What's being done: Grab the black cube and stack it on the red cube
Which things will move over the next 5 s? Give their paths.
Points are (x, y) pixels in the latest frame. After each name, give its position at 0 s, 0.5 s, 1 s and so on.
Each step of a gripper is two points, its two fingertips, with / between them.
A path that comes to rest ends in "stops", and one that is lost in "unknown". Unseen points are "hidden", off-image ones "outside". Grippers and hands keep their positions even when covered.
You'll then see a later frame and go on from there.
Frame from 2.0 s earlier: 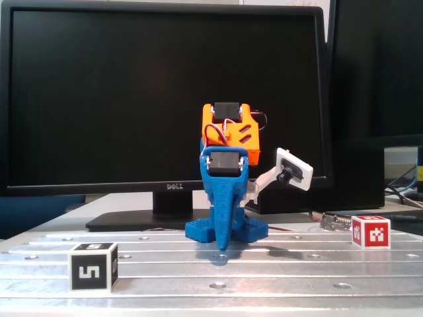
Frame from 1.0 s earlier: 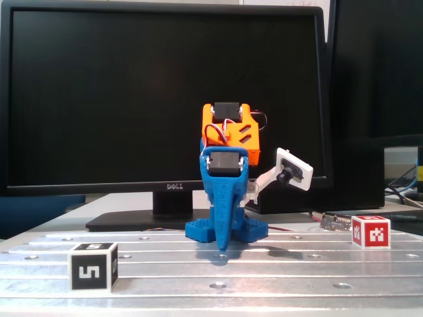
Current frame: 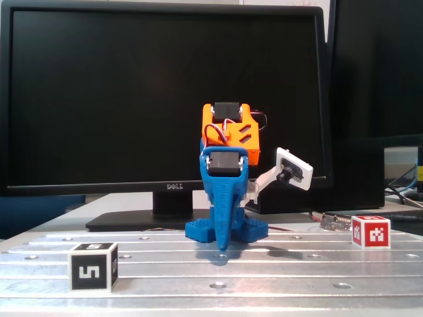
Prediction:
blue robot gripper: (223, 248)/(223, 250) (223, 248)/(223, 250) (223, 248)/(223, 250) (222, 245)/(222, 248) (221, 233)/(220, 235) (219, 221)/(218, 223) (200, 201)/(198, 203) (172, 208)/(168, 212) (117, 196)/(109, 201) (100, 204)/(93, 209) (95, 212)/(86, 220)

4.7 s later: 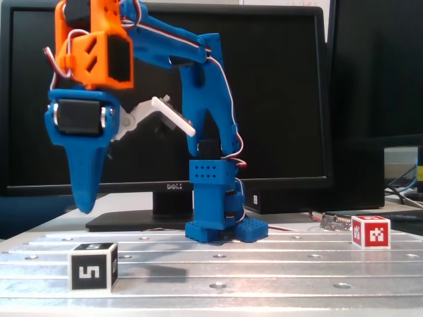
black cube with white markers: (93, 267) (93, 267) (93, 267) (93, 267) (93, 267) (93, 267) (93, 267) (93, 267) (94, 265) (87, 244) (175, 225)
blue robot gripper: (93, 207)/(86, 213) (95, 216)/(86, 225) (98, 224)/(87, 237) (99, 237)/(88, 254) (100, 253)/(89, 274) (101, 262)/(90, 284) (102, 267)/(91, 290) (102, 269)/(92, 291) (102, 269)/(94, 289) (96, 249)/(88, 266) (167, 233)/(189, 247)

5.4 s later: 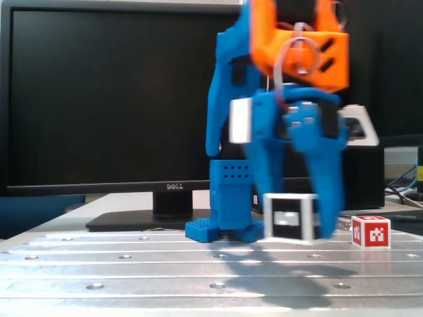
black cube with white markers: (294, 219) (374, 212) (401, 204) (391, 201) (379, 199) (377, 198) (374, 197) (373, 198) (372, 199) stops
blue robot gripper: (272, 226)/(327, 238) (350, 223)/(403, 230) (378, 213)/(420, 217) (371, 208)/(410, 210) (359, 207)/(400, 207) (357, 206)/(397, 205) (356, 206)/(393, 203) (354, 206)/(391, 203) (353, 207)/(390, 205) stops

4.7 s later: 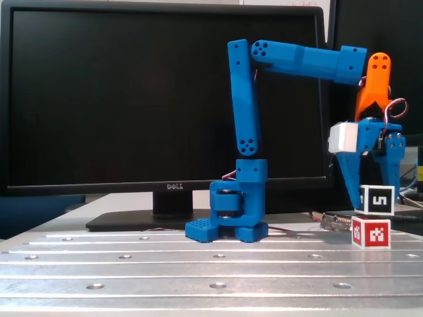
blue robot gripper: (356, 209)/(394, 205) (353, 211)/(390, 210) (352, 211)/(396, 212) (351, 210)/(402, 212) (350, 203)/(408, 200) (322, 192)/(373, 190) (295, 181)/(337, 179) (268, 169)/(301, 168) (247, 198)/(253, 199) (227, 212)/(229, 215) (222, 218)/(223, 221)

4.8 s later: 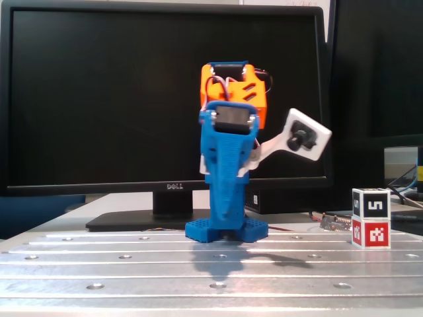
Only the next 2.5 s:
blue robot gripper: (223, 217)/(223, 219) (222, 221)/(222, 223) (221, 225)/(220, 227) (221, 231)/(221, 234) (222, 246)/(222, 248) (221, 248)/(221, 251)

